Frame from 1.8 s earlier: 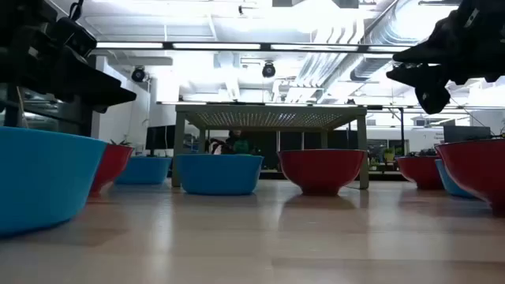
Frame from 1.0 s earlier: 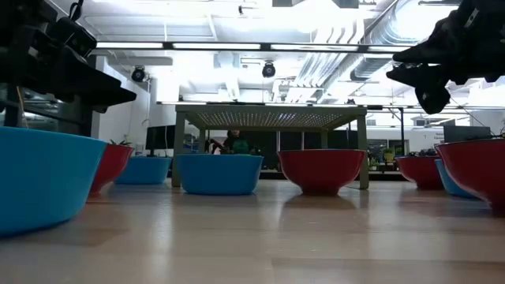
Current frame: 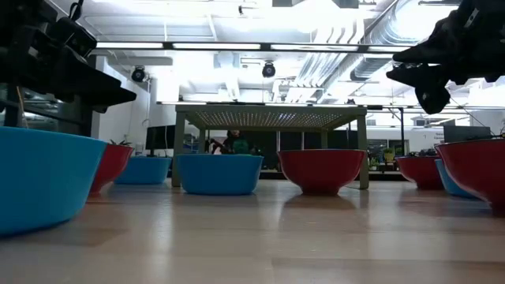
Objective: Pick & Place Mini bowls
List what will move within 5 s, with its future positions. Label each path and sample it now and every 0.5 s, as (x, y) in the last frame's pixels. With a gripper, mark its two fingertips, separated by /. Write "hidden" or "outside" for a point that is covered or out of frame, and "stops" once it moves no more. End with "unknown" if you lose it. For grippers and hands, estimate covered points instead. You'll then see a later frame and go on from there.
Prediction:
robot's right gripper: (393, 60)/(388, 74) (393, 60)/(388, 74) (393, 60)/(388, 74) (393, 60)/(388, 74) (393, 60)/(388, 74) (388, 57)/(384, 70) (386, 39)/(385, 49) (396, 73)/(403, 78) (397, 96)/(398, 101) (397, 122)/(408, 125) (398, 137)/(411, 138)

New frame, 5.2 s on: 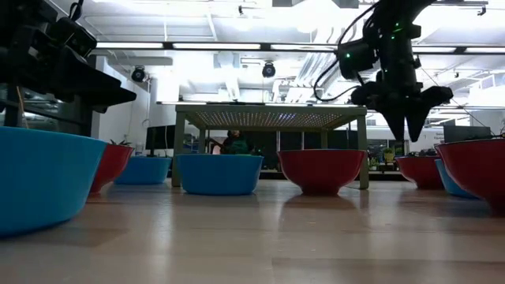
red mini bowl: (428, 172) (428, 172) (428, 172) (428, 172) (428, 172) (419, 170) (413, 160) (413, 139) (397, 113) (368, 97) (338, 88)
robot's right gripper: (406, 142)/(418, 142) (418, 151)/(431, 150) (435, 146)/(445, 145) (435, 160)/(443, 159) (435, 168)/(441, 167) (438, 165)/(439, 165) (436, 147)/(436, 147) (435, 130)/(435, 130) (419, 111)/(419, 111) (380, 83)/(380, 83) (352, 86)/(352, 86)

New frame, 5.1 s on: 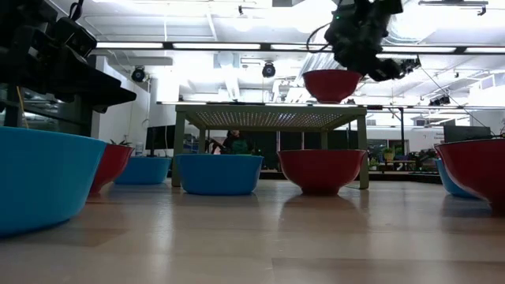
red mini bowl: (332, 86) (320, 92) (311, 95) (307, 97) (304, 99) stops
robot's right gripper: (348, 87)/(348, 87) (338, 95)/(338, 95) (331, 97)/(331, 97) (328, 97)/(328, 97) (325, 101)/(325, 101) (323, 100)/(325, 101) (320, 98)/(328, 102) (319, 93)/(330, 100) (325, 79)/(336, 87) (353, 56)/(362, 66) (395, 31)/(395, 44)

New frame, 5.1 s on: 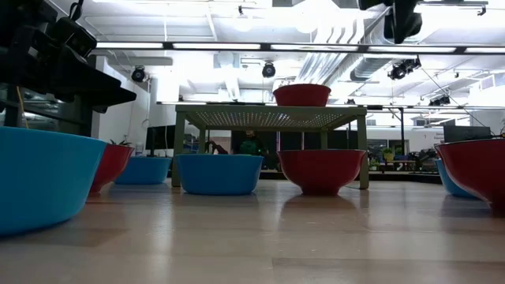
red mini bowl: (321, 172) (321, 172) (321, 172) (321, 172) (321, 172) (321, 172) (321, 172) (322, 171) (327, 164) (333, 155) (339, 147)
robot's right gripper: (402, 29)/(400, 42) (434, 5)/(422, 23) outside/(448, 8) (442, 11)/(417, 29) (378, 103)/(359, 106) (351, 154)/(335, 151) (349, 167)/(336, 164) (346, 169)/(343, 168) (344, 167)/(344, 167) (356, 158)/(356, 158) (369, 133)/(369, 133)

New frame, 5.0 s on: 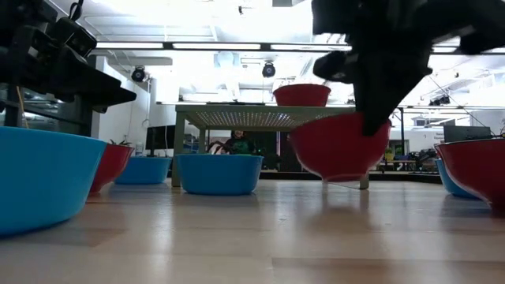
red mini bowl: (339, 147) (336, 99) (333, 51) (328, 27) (319, 38) (311, 50) (305, 61) (303, 71) (302, 80) (301, 79) (300, 86)
robot's right gripper: (369, 133)/(369, 133) (371, 56)/(371, 56) (364, 5)/(364, 5) (342, 9)/(342, 9) (343, 17)/(343, 17) (334, 33)/(334, 33) (322, 65)/(322, 65) (316, 75)/(316, 75) (315, 75)/(315, 75) (315, 73)/(315, 73) (313, 79)/(313, 79)

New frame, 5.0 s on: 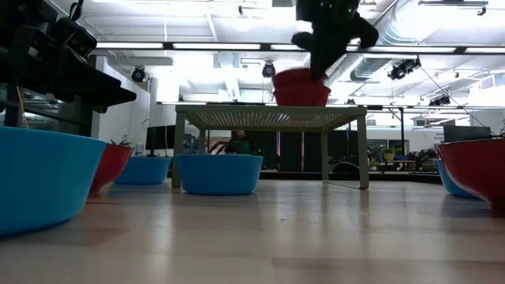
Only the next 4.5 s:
robot's right gripper: (313, 79)/(313, 79) (314, 86)/(314, 86) (316, 87)/(314, 87) (319, 82)/(315, 81) (322, 55)/(320, 56) (320, 56)/(320, 56) (317, 67)/(317, 67) (315, 78)/(315, 78) (321, 66)/(321, 66) (362, 75)/(362, 75)

